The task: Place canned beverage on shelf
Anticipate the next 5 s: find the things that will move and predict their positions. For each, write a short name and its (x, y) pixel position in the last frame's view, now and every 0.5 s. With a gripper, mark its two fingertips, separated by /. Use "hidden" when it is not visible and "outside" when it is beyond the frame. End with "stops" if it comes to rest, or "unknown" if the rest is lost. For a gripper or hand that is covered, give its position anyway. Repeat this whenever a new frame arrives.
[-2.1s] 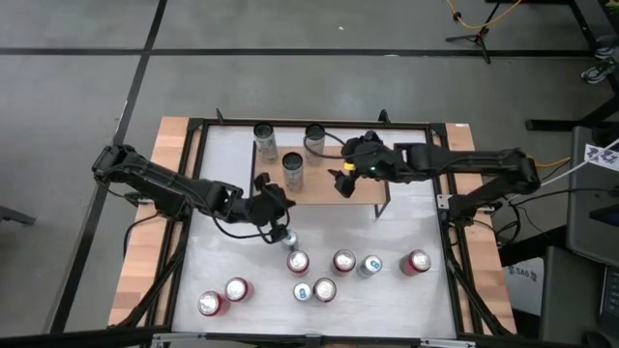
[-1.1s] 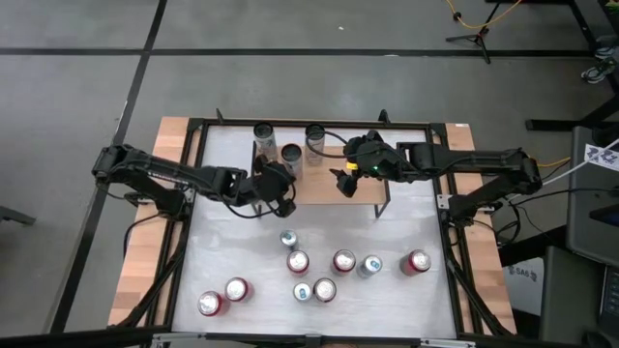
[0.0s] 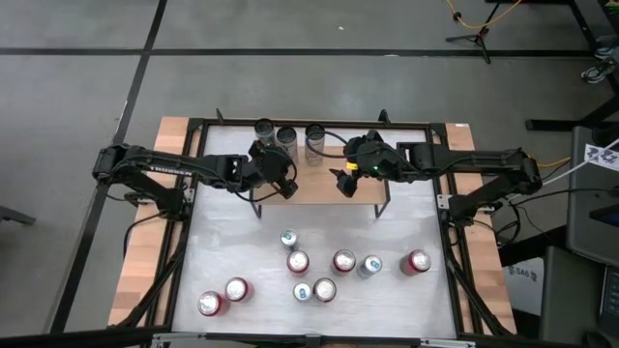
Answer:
robot's left gripper: (292, 162)/(292, 162) (293, 167)/(293, 167) (283, 163)/(283, 163) (246, 115)/(246, 115) (245, 103)/(245, 103) (261, 116)/(261, 116) (264, 124)/(264, 124) (261, 133)/(261, 133) (260, 129)/(260, 129) (265, 133)/(265, 133) (260, 141)/(260, 141)
robot's right gripper: (330, 169)/(344, 149) (330, 169)/(344, 149) (332, 171)/(345, 150) (332, 171)/(345, 151) (331, 171)/(344, 151) (331, 172)/(344, 151) (331, 172)/(344, 151) (332, 172)/(345, 151) (328, 176)/(340, 156) (311, 193)/(319, 172) (310, 193)/(318, 172)

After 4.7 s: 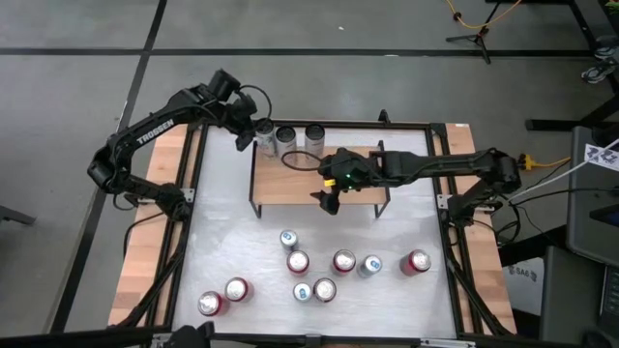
robot's left gripper: (263, 136)/(263, 136) (261, 142)/(261, 142) (259, 134)/(259, 134) (268, 138)/(268, 138) (262, 146)/(262, 146) (259, 143)/(259, 143) (242, 139)/(242, 139) (239, 158)/(239, 158) (246, 168)/(246, 168) (253, 178)/(253, 178) (259, 185)/(259, 185)
robot's right gripper: (310, 194)/(318, 172) (310, 193)/(318, 172) (310, 193)/(318, 172) (310, 193)/(318, 172) (310, 193)/(318, 172) (311, 194)/(320, 172) (324, 200)/(330, 176) (347, 245)/(344, 217) (367, 267)/(365, 239) (372, 275)/(374, 247) (370, 275)/(374, 249)

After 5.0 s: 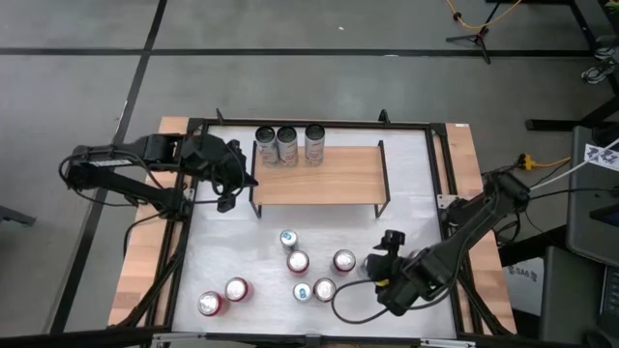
slim light blue can: (368, 267) (368, 267) (368, 267) (369, 264) (368, 264) (363, 246) (358, 229) (344, 180) (341, 148) (332, 147) (330, 147)
robot's right gripper: (370, 275)/(374, 249) (368, 276)/(372, 251) (368, 277)/(372, 251) (370, 271)/(374, 247) (367, 271)/(370, 253) (367, 265)/(367, 248) (358, 236)/(357, 218) (347, 186)/(346, 169) (343, 152)/(343, 138) (333, 151)/(333, 137) (330, 153)/(330, 140)

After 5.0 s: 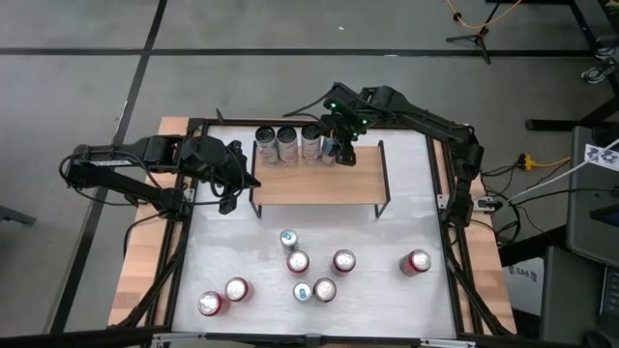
robot's left gripper: (261, 185)/(261, 185) (261, 185)/(261, 185) (262, 185)/(262, 185) (265, 190)/(265, 190) (273, 198)/(273, 198) stops
robot's right gripper: (330, 153)/(330, 140) (330, 156)/(330, 138) (337, 157)/(337, 139) (346, 150)/(347, 131) (347, 152)/(346, 132) (336, 149)/(334, 129) (334, 148)/(333, 128) stops

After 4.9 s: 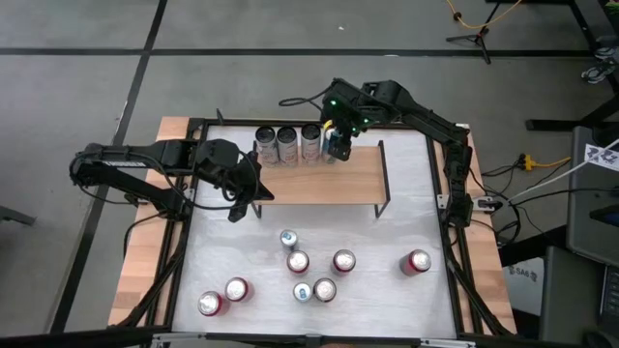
robot's left gripper: (274, 198)/(274, 198) (274, 198)/(274, 198) (274, 198)/(274, 198) (274, 198)/(274, 198) (274, 198)/(274, 198) (274, 198)/(274, 198) (274, 198)/(274, 198) (282, 197)/(280, 210) (293, 224)/(289, 238) (293, 232)/(289, 246) (294, 232)/(290, 246)
robot's right gripper: (331, 144)/(336, 129) (331, 145)/(337, 130) (330, 144)/(337, 130) (330, 144)/(337, 130) (330, 144)/(337, 130) (328, 146)/(338, 128) (330, 146)/(340, 127) (342, 138)/(352, 119) (352, 159)/(359, 135) (355, 185)/(358, 158) (355, 189)/(358, 162)

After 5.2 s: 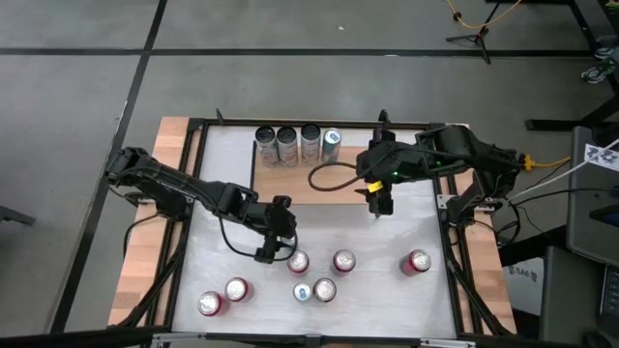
slim light blue can: (289, 241) (289, 241) (289, 241) (289, 241) (289, 241) (292, 231) (296, 219) (301, 201) (303, 180) stops
robot's left gripper: (294, 232)/(290, 246) (294, 230)/(289, 248) (294, 226)/(289, 247) (293, 229)/(288, 248) (293, 230)/(288, 249) (292, 232)/(288, 246) (301, 219)/(298, 234) (304, 189)/(304, 205) (302, 172)/(304, 187) stops
robot's right gripper: (355, 189)/(358, 162) (355, 189)/(357, 162) (355, 197)/(356, 171) (349, 212)/(349, 188) (344, 231)/(342, 208) (338, 231)/(337, 207) stops

